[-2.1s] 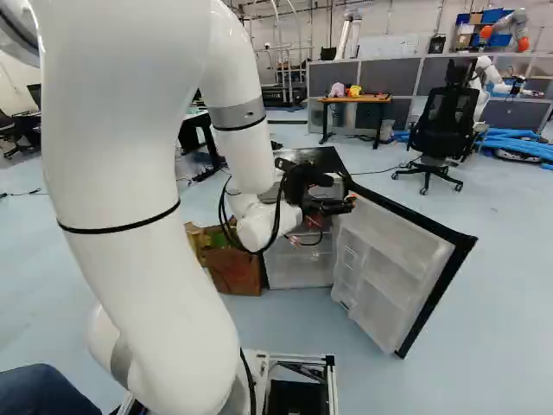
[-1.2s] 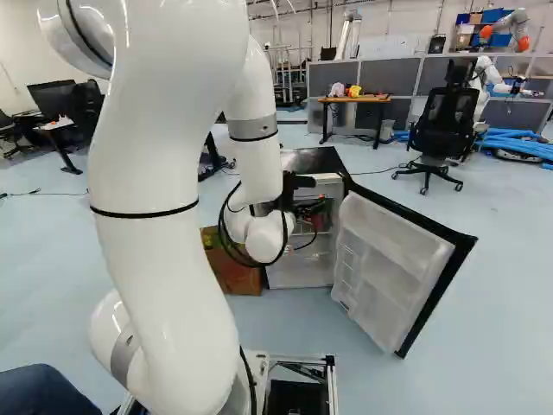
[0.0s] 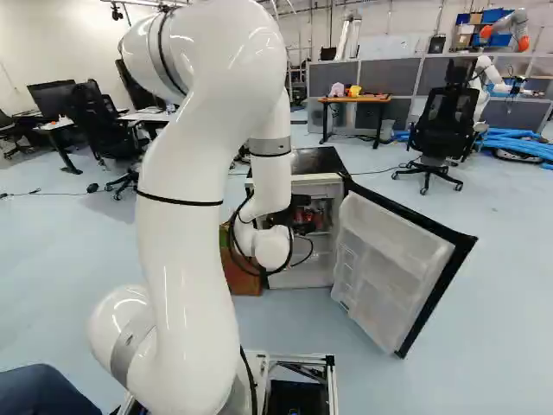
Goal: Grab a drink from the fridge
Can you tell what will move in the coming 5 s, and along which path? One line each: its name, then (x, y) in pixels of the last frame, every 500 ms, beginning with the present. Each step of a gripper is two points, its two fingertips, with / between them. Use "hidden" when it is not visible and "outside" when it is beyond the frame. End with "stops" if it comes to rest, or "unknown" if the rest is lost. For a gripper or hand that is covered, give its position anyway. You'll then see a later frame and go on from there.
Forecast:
black robot gripper: (282, 222)/(314, 227) (281, 227)/(314, 231) (281, 232)/(313, 236) (283, 235)/(314, 239) (284, 236)/(314, 240) (285, 237)/(314, 241) (287, 236)/(315, 239) (288, 232)/(316, 235) (290, 228)/(318, 231) (294, 227)/(321, 230) (299, 227)/(325, 230)

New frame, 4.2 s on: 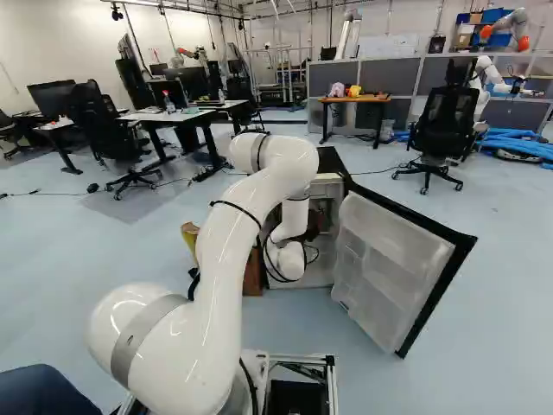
black robot gripper: (291, 227)/(319, 230) (296, 227)/(322, 230) (300, 226)/(326, 230) (303, 226)/(328, 229) stops

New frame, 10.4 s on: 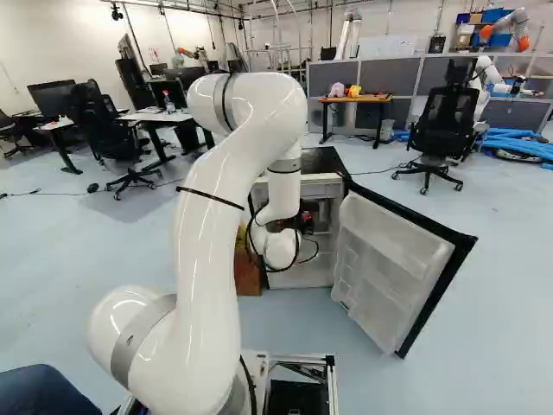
red soda can: (305, 222) (298, 221) (294, 218) (290, 214) (289, 212) (288, 210) (287, 207) (286, 202) (286, 194) (286, 183) (286, 172)
black robot gripper: (298, 223)/(313, 226) (290, 221)/(307, 224) (286, 217)/(303, 220) (282, 214)/(300, 215) (281, 211)/(299, 213) (280, 209)/(299, 211) (278, 205)/(297, 207) (277, 200)/(297, 201) (276, 192)/(297, 194) (276, 181)/(297, 183) (276, 170)/(297, 172)

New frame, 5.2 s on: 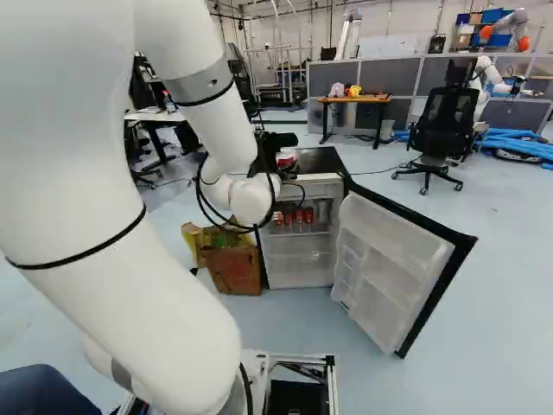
black robot gripper: (276, 166)/(297, 168) (276, 162)/(297, 164) (276, 160)/(295, 161) (276, 157)/(294, 158) (276, 155)/(294, 157) (276, 155)/(293, 157) (276, 155)/(294, 156) (274, 155)/(298, 156) (268, 154)/(304, 157) stops

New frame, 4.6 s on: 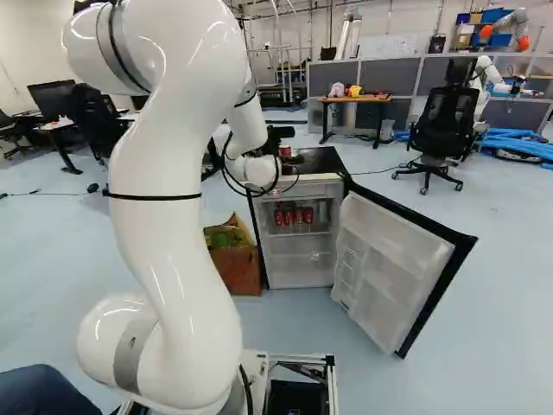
black robot gripper: (266, 156)/(303, 159) (267, 155)/(305, 158) (268, 154)/(308, 158) (277, 154)/(316, 159) (295, 154)/(331, 162) (318, 155)/(347, 164) (339, 155)/(362, 165) (358, 155)/(378, 165) (377, 155)/(395, 165) (397, 158)/(412, 168) (409, 160)/(423, 170)

